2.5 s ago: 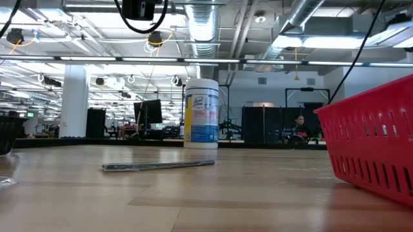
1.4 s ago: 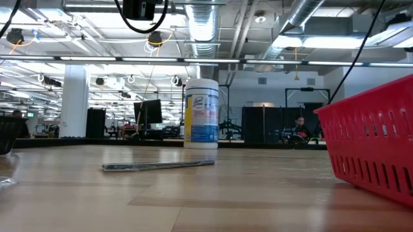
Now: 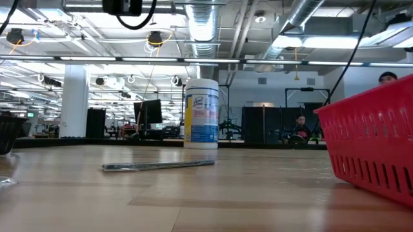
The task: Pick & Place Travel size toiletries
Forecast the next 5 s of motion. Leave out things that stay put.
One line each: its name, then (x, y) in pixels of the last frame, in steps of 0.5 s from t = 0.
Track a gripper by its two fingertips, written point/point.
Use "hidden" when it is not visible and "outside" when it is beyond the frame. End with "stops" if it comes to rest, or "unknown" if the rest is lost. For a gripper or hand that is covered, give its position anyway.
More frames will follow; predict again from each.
robot's left gripper: outside outside (115, 27)/(114, 26) (92, 89)/(92, 89) (107, 89)/(107, 89) (117, 122)/(117, 122) (130, 114)/(130, 114) (132, 111)/(132, 111) (137, 111)/(137, 111) (143, 109)/(143, 108) (143, 108)/(143, 108)
robot's right gripper: outside outside (219, 2)/(223, 14) (207, 23)/(210, 32) (207, 37)/(210, 45) (243, 68)/(243, 68) (370, 106)/(370, 106) outside outside outside (342, 165)/(342, 165)

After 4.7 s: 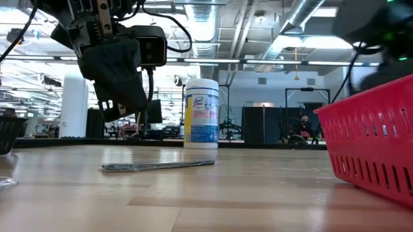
clear plastic bag with white contents: hidden (318, 155) (318, 155) (318, 155) (307, 155) (286, 153) (286, 153) (286, 153) (286, 153) (286, 153) (295, 154)
robot's left gripper: (143, 108)/(143, 108) (143, 108)/(143, 108) (146, 108)/(146, 108) (146, 108)/(146, 108) (147, 108)/(147, 108) (190, 100)/(190, 100) (224, 107)/(232, 84) (232, 135)/(243, 108) (256, 138)/(270, 111) (244, 154)/(260, 131) (262, 160)/(279, 133)
robot's right gripper: outside (290, 136)/(290, 136) (279, 105)/(279, 105) (362, 142)/(362, 142) (361, 176)/(361, 176) (296, 145)/(296, 145) (318, 139)/(318, 139) (309, 110)/(309, 110) (339, 138)/(339, 138) (342, 150)/(344, 153) (325, 149)/(338, 163)

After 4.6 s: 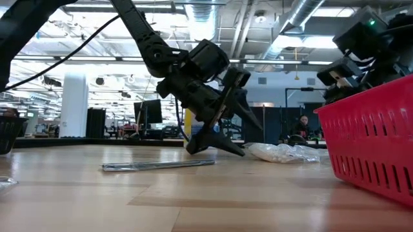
clear plastic bag with white contents: (286, 153) (297, 154) (299, 153) (306, 144) (338, 100) hidden hidden hidden hidden hidden hidden
robot's left gripper: (244, 154)/(261, 130) (266, 157)/(283, 130) (265, 161)/(280, 140) (262, 144)/(274, 126) (228, 113)/(237, 100) (207, 118)/(215, 107) stops
robot's right gripper: (339, 151)/(345, 157) (323, 151)/(337, 165) (313, 160)/(323, 171) (314, 151)/(314, 152) (358, 110)/(358, 110) outside outside outside outside outside outside

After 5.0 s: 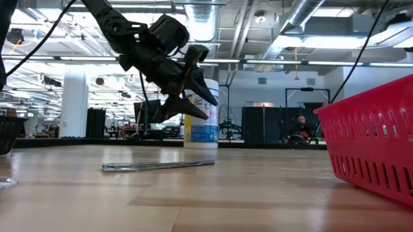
thin dark item in clear wrapper: (159, 166) (159, 166) (159, 166) (159, 166) (159, 166) (159, 166) (159, 166) (157, 165) (157, 162) (161, 158) (162, 158)
robot's left gripper: (208, 117)/(216, 104) (210, 113)/(218, 100) (213, 108)/(215, 104) (200, 88)/(200, 88) (158, 94)/(158, 94) (114, 109)/(114, 109) (125, 147)/(125, 147) (118, 178)/(118, 178) (123, 174)/(123, 174) (143, 136)/(143, 136) (124, 138)/(124, 138)
robot's right gripper: outside outside outside (366, 42)/(365, 42) (289, 51)/(289, 51) (222, 52)/(222, 52) (217, 47)/(217, 47) (228, 56)/(228, 56) (229, 59)/(229, 59) (231, 59)/(231, 59) (218, 40)/(218, 40)

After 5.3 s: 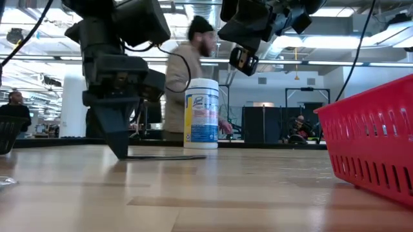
thin dark item in clear wrapper: (163, 157) (166, 158) (166, 158) (165, 155) (165, 155) (166, 156) (166, 157) (167, 157) (171, 157) (177, 157) (195, 157)
robot's left gripper: (122, 158)/(122, 158) (130, 152)/(130, 152) (131, 155)/(131, 155) (120, 165)/(120, 165) (122, 166)/(122, 166) (125, 166)/(125, 166) (127, 165)/(127, 165) (127, 165)/(127, 165) (133, 163)/(133, 163) (139, 164)/(139, 164) (149, 174)/(149, 174)
robot's right gripper: (217, 45)/(217, 45) (222, 44)/(222, 44) (215, 90)/(214, 97) (199, 93)/(200, 115) (179, 119)/(184, 138) (188, 144)/(191, 161) (182, 125)/(185, 142) (188, 138)/(194, 150) (191, 141)/(196, 153) (200, 150)/(205, 160) (202, 145)/(206, 159)

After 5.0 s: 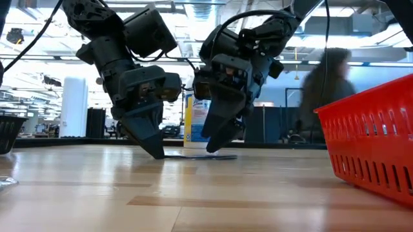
thin dark item in clear wrapper: (195, 157) (199, 159) (199, 157) (209, 156) (213, 156) (213, 155) (214, 154) (215, 147) (220, 110) (244, 44) (274, 29)
robot's left gripper: (149, 174)/(149, 174) (153, 172)/(153, 172) (168, 147)/(168, 147) (173, 164)/(173, 164) (172, 175)/(172, 175) (173, 174)/(173, 174) (174, 174)/(174, 174) (176, 172)/(176, 172) (188, 81)/(188, 81) (163, 56)/(163, 56) (145, 43)/(145, 43)
robot's right gripper: (202, 145)/(206, 159) (208, 149)/(210, 170) (203, 119)/(205, 139) (211, 134)/(213, 150) (218, 153)/(223, 164) (221, 163)/(224, 178) (222, 162)/(224, 176) (222, 172)/(223, 175) (216, 125)/(216, 125) (232, 47)/(232, 47) (324, 29)/(324, 29)

